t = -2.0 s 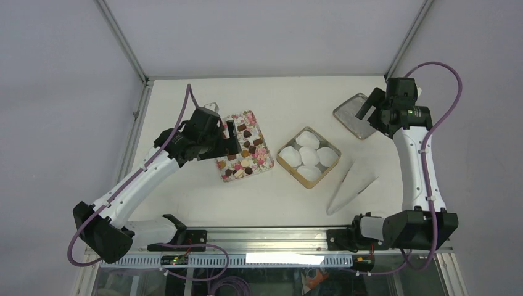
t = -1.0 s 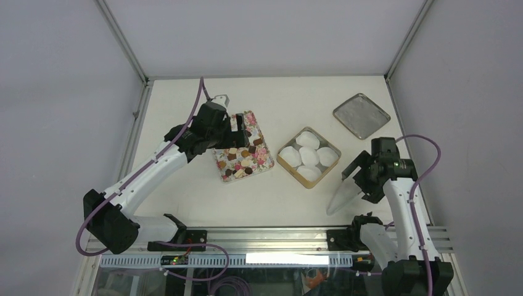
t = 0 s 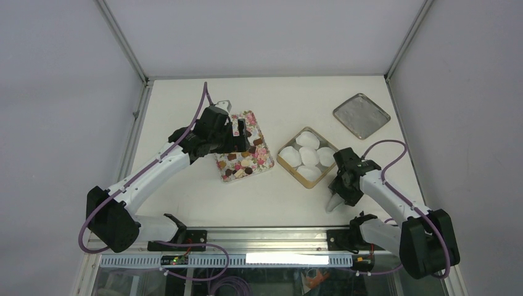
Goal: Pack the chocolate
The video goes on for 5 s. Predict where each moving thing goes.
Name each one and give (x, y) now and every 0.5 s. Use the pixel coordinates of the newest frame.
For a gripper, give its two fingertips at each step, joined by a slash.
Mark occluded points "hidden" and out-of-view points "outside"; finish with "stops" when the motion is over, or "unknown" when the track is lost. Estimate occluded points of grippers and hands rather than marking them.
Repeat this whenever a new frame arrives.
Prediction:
metal tongs: (348, 186) (348, 184) (348, 182) (345, 177) (332, 170) (301, 161) (268, 187) (274, 192) (276, 195) stops
robot's left gripper: (226, 147)/(249, 146) (226, 147)/(249, 146) (226, 148)/(249, 146) (226, 148)/(249, 146) (224, 147)/(248, 145) (210, 143)/(234, 139) (187, 145)/(208, 133) (190, 149)/(211, 137) stops
robot's right gripper: (335, 193)/(346, 202) (336, 188)/(345, 196) (339, 190)/(347, 196) (336, 185)/(344, 189) (342, 168)/(351, 172) (314, 161)/(323, 161) (273, 202)/(277, 195) (280, 208)/(285, 202) (281, 209)/(290, 200) (276, 210)/(294, 196) (270, 209)/(285, 196)

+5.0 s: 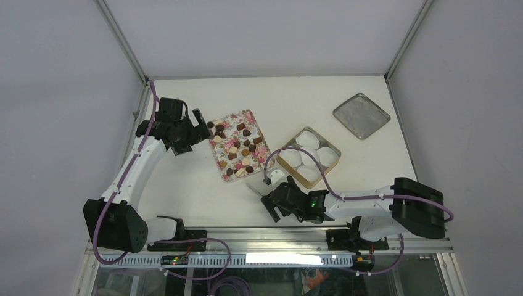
metal tongs: (276, 195) (278, 199) (282, 200) (279, 167) (274, 153) (265, 155) (263, 155) (262, 157) (271, 157) (290, 154) (306, 165)
dark square chocolate: (252, 149) (252, 149) (252, 149) (252, 149) (252, 149) hidden hidden hidden hidden (276, 137) (293, 148)
robot's right gripper: (270, 209)/(286, 195) (271, 209)/(286, 197) (283, 207)/(284, 206) (284, 160)/(287, 159) (277, 166)/(280, 164) (269, 167)/(275, 163) (265, 165)/(273, 161) (265, 164)/(269, 162) (267, 164)/(271, 162) (291, 161)/(297, 159) (306, 170)/(312, 169)

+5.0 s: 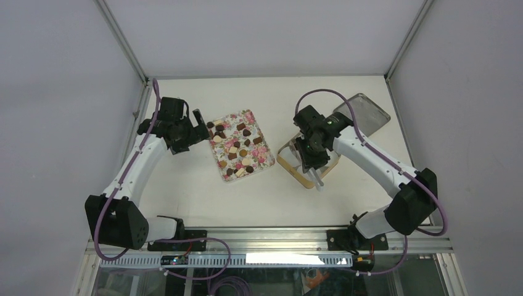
metal tongs: (306, 165) (303, 168) (301, 169) (300, 167) (296, 151) (267, 152) (259, 154) (257, 155) (257, 155) (270, 149) (302, 160)
dark square chocolate: (293, 148) (291, 154) (290, 158) stops
dark oval chocolate: (247, 144) (247, 144) (247, 144) (247, 144) (247, 144) (247, 144) (247, 144) hidden hidden (257, 125) hidden
robot's right gripper: (306, 170)/(312, 169) (303, 175)/(309, 173) (302, 175)/(310, 173) (302, 175)/(310, 173) (296, 158)/(303, 155) (269, 164)/(276, 161) (261, 165)/(268, 162) (259, 164)/(265, 160) (259, 162)/(264, 160) (269, 154)/(274, 152) (308, 164)/(314, 162)

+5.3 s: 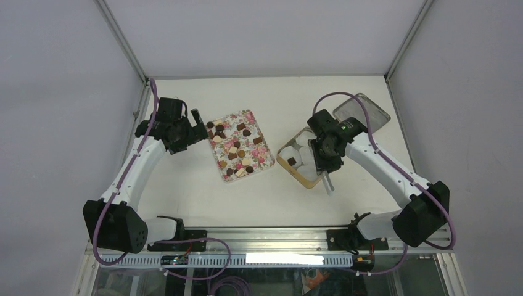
metal tongs: (320, 167) (320, 170) (320, 169) (317, 164) (285, 159) (265, 167) (264, 174) (266, 176) (266, 174) stops
robot's right gripper: (320, 173)/(326, 172) (318, 176)/(324, 175) (318, 176)/(325, 175) (318, 171)/(325, 170) (277, 169)/(284, 165) (267, 177)/(273, 173) (267, 183)/(274, 178) (268, 186)/(275, 181) (273, 182)/(280, 176) (270, 181)/(276, 176) (269, 181)/(276, 176)

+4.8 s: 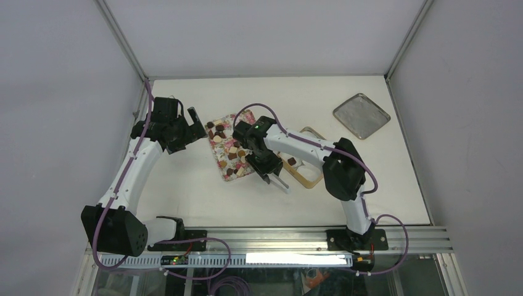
metal tongs: (264, 173) (266, 169) (269, 165) (283, 159) (311, 152) (316, 152) (315, 153) (317, 152) (310, 149) (281, 150) (270, 152)
robot's right gripper: (269, 181)/(276, 176) (269, 180)/(275, 175) (271, 175)/(277, 170) (285, 158)/(291, 155) (316, 158)/(323, 157) (315, 156)/(322, 155) (315, 157)/(322, 157) (314, 159)/(323, 158) (313, 146)/(322, 145) (276, 163)/(285, 160) (266, 164)/(275, 160)

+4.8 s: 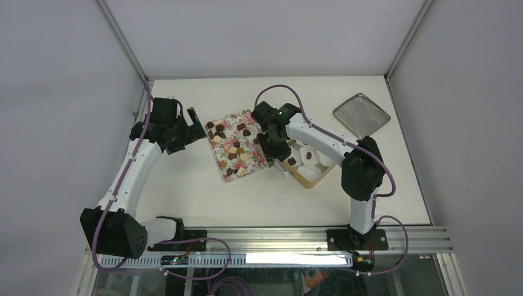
metal tongs: (272, 154) (266, 150) (262, 147) (262, 144) (271, 140) (326, 160) (332, 169) (332, 171) (332, 171) (329, 167) (295, 174)
brown chocolate piece: (257, 141) hidden hidden hidden (259, 116) (319, 137) (325, 149) (325, 154) (324, 156) (324, 157) hidden
robot's right gripper: (271, 165)/(279, 162) (261, 160)/(271, 157) (260, 154)/(268, 151) (261, 153)/(267, 151) (268, 144)/(274, 142) (326, 163)/(332, 163) (332, 173)/(338, 174) (331, 175)/(337, 176) (331, 174)/(339, 175) (331, 171)/(338, 172) (297, 174)/(303, 173)

